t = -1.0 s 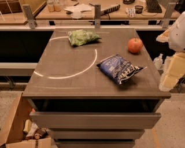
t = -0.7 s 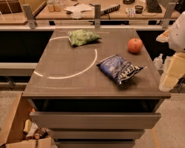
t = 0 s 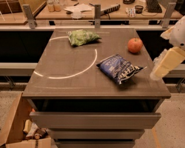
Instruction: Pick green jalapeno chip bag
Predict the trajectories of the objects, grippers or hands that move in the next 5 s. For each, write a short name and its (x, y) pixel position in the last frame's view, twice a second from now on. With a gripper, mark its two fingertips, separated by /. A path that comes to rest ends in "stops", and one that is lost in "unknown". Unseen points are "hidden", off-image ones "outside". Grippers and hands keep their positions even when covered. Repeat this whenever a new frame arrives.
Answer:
robot gripper with yellow fingers: (153, 77)/(156, 62) (146, 63)/(149, 51) (139, 48)/(143, 41) (131, 38)/(136, 33) (122, 34)/(127, 30) (111, 39)/(116, 34) (99, 43)/(104, 37) (89, 46)/(94, 38) (84, 43)/(89, 35) (86, 38)/(89, 33) (87, 34)/(89, 31)

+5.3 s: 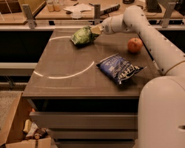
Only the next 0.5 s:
green jalapeno chip bag: (85, 36) (98, 30)
robot gripper with yellow fingers: (88, 31)/(89, 29) (102, 25)/(103, 23)

